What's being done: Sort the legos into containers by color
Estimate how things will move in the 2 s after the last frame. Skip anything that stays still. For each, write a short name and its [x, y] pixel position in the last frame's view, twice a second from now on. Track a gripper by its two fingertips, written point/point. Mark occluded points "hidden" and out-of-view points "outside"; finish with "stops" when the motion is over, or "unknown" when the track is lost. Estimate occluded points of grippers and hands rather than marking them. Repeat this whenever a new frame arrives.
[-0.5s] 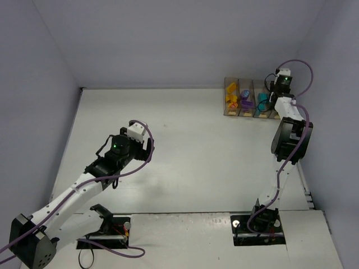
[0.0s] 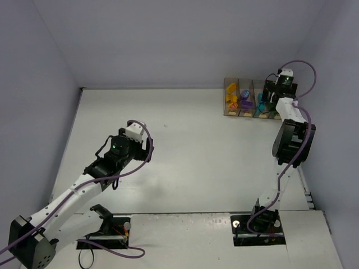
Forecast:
robot's left gripper: [138, 141]/[153, 147] [123, 138]/[142, 138] [116, 145]/[135, 144] [116, 146]/[135, 145] unknown
robot's right gripper: [266, 96]/[283, 99] [264, 99]/[286, 105] [254, 125]/[275, 129] [242, 133]/[262, 134] unknown

